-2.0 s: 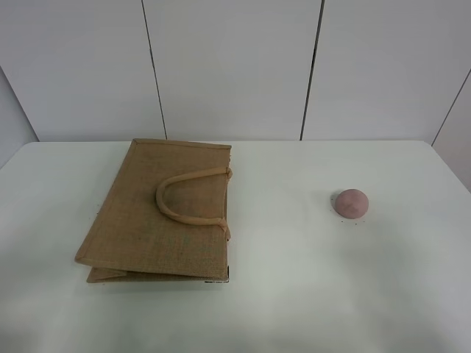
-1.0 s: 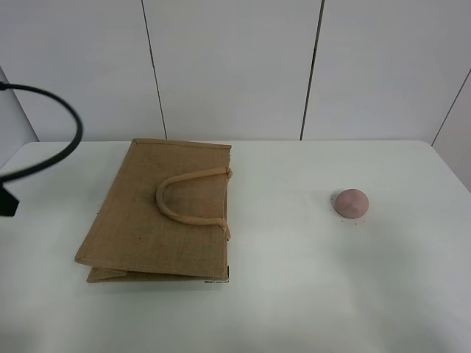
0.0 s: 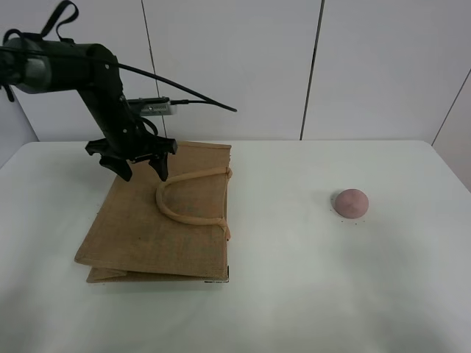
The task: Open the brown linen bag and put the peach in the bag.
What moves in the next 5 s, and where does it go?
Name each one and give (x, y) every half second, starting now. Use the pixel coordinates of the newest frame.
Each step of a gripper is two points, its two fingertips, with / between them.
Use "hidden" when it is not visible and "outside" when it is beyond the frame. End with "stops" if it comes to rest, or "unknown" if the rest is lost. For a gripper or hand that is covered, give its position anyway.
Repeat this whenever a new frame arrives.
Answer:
brown linen bag: (163, 212) (163, 212) (165, 215) (165, 213) (165, 210) (163, 197) stops
pink peach: (351, 204) (351, 204) (351, 204) (351, 204) (351, 204) (351, 204) (351, 204) (351, 204) (351, 204) (353, 188) (315, 154)
left gripper: (128, 180)/(164, 180) (143, 202)/(176, 202) (155, 206)/(169, 207) (154, 178)/(162, 179) (143, 101)/(152, 102) (123, 56)/(135, 59) stops
right gripper: outside outside outside outside outside outside outside (354, 188)/(403, 184) (338, 201)/(380, 197) (338, 188)/(360, 185) (305, 150)/(312, 149)

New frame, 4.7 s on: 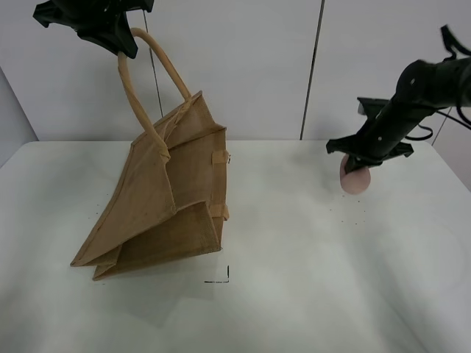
pink peach: (355, 175) (284, 137) (224, 129) (180, 167) (178, 177) (170, 187) (168, 190) stops
right gripper: (345, 171)/(352, 170) (274, 134)/(280, 133) (213, 125)/(219, 126) (170, 161)/(175, 163) (163, 172)/(171, 174) (174, 175)/(203, 165) (233, 164)/(272, 152) (316, 150)/(358, 146) outside outside outside

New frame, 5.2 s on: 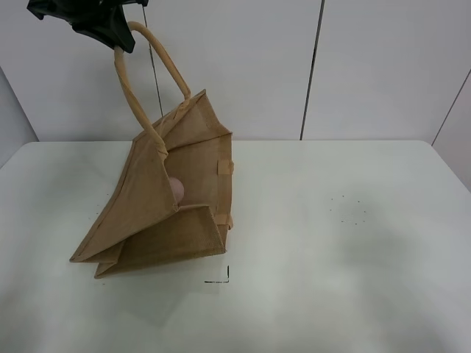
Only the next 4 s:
brown linen bag: (167, 197) (170, 204) (171, 209) stops
left gripper: (118, 49)/(131, 51) (128, 80)/(140, 82) (144, 127)/(154, 129) (149, 169)/(167, 172) (128, 170)/(161, 172) (90, 160)/(127, 161) (53, 150)/(93, 149) (9, 243)/(27, 241) outside

